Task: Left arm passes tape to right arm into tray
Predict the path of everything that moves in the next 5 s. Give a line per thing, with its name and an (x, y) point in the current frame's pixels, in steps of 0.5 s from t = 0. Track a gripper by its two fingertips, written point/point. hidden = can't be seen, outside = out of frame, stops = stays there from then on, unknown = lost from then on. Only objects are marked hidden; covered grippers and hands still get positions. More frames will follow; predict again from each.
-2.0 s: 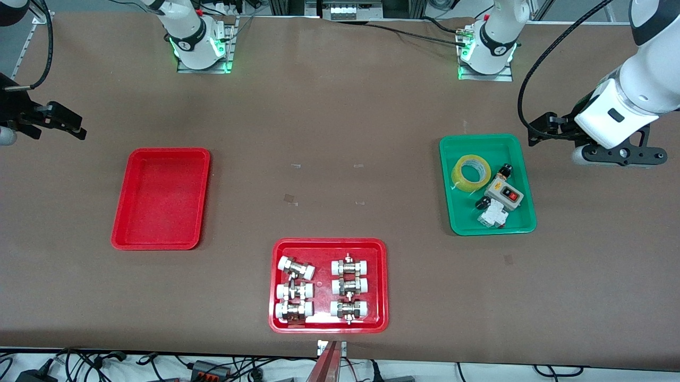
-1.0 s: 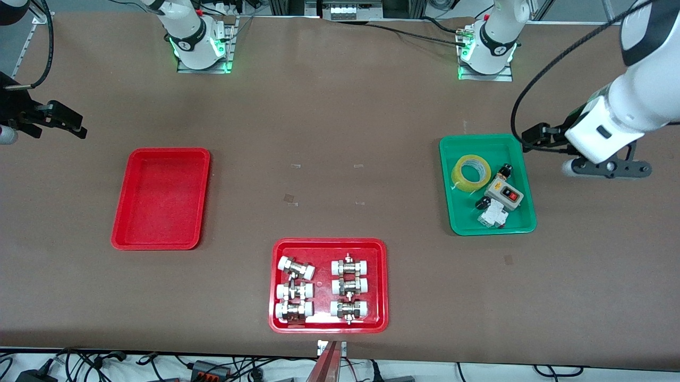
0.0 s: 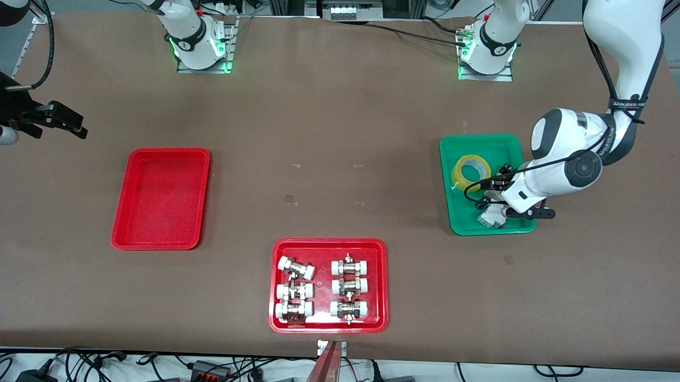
yellow tape roll: (471, 173) (471, 173) (471, 173) (470, 173) (470, 173) (472, 173) (480, 166) (470, 148) (403, 149) (340, 160) (304, 176)
robot's left gripper: (484, 187)/(513, 188) (477, 178)/(505, 176) (475, 174)/(502, 171) (475, 173)/(495, 170) (480, 171)/(486, 170) (483, 171)/(489, 170) (493, 165)/(500, 164) (497, 140)/(505, 139) (422, 139)/(430, 139) (346, 158)/(353, 156) (314, 170)/(320, 168)
robot's right gripper: (42, 135)/(83, 135) (42, 135)/(83, 135) (42, 134)/(83, 135) (42, 134)/(83, 135) (42, 134)/(83, 135) (42, 134)/(83, 135) (43, 134)/(84, 135) (51, 138)/(91, 139) (93, 149)/(128, 145) (150, 161)/(174, 153) (201, 166)/(215, 149)

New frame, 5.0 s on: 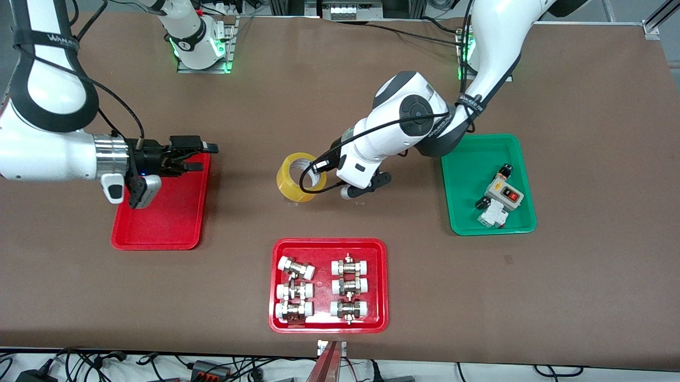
yellow tape roll: (302, 177) (279, 178) (272, 181) (270, 182) (269, 183) (269, 183) (269, 184) (269, 184) (265, 187) (233, 202) (174, 213)
robot's left gripper: (313, 171)/(319, 169) (289, 171)/(295, 168) (283, 174)/(288, 171) (282, 176)/(287, 172) (279, 174)/(285, 170) (280, 175)/(285, 171) (279, 175)/(285, 171) (276, 183)/(292, 169) (313, 193)/(341, 179) (390, 182)/(424, 175) (477, 167)/(516, 162)
robot's right gripper: (203, 166)/(217, 149) (229, 170)/(239, 153) (239, 177)/(248, 158) (243, 182)/(251, 163) (245, 183)/(252, 163) (251, 180)/(255, 168) (251, 181)/(255, 169) (251, 181)/(256, 169) (251, 182)/(255, 170) (216, 197)/(222, 188) (156, 204)/(160, 199)

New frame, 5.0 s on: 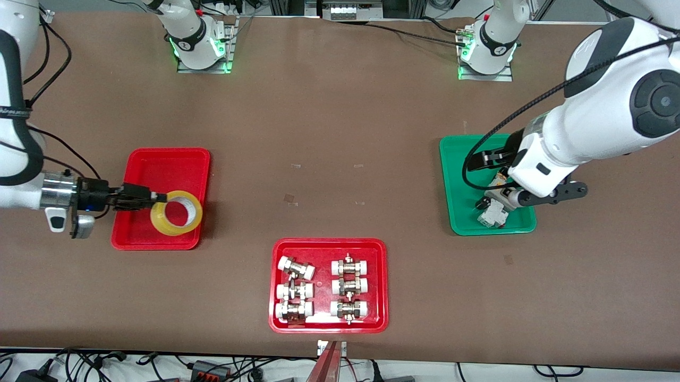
yellow tape roll: (176, 213) (159, 205) (161, 194) (165, 191) (166, 191) (164, 193) stops
robot's left gripper: (471, 167)/(509, 161) (556, 162)/(599, 163) (550, 145)/(593, 145) (544, 143)/(587, 143) stops
robot's right gripper: (160, 204)/(165, 199) (147, 196)/(148, 194) (146, 184)/(148, 182) (152, 183)/(153, 180) (151, 186)/(152, 181) (151, 188)/(158, 180) (136, 195)/(150, 184) (106, 197)/(129, 187) (83, 180)/(116, 180) (35, 176)/(76, 176) (35, 181)/(78, 183)

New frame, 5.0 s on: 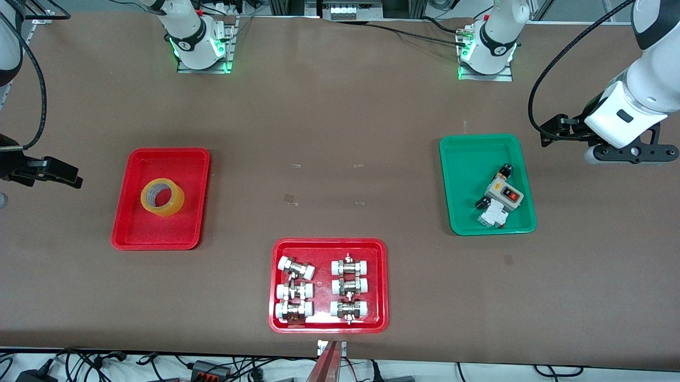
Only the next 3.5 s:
robot's right gripper: (34, 181)/(77, 183) (26, 171)/(69, 174) (47, 150)/(87, 153) (49, 150)/(89, 152) (49, 149)/(89, 152) (51, 149)/(91, 151) (49, 145)/(90, 147) (48, 143)/(89, 144)

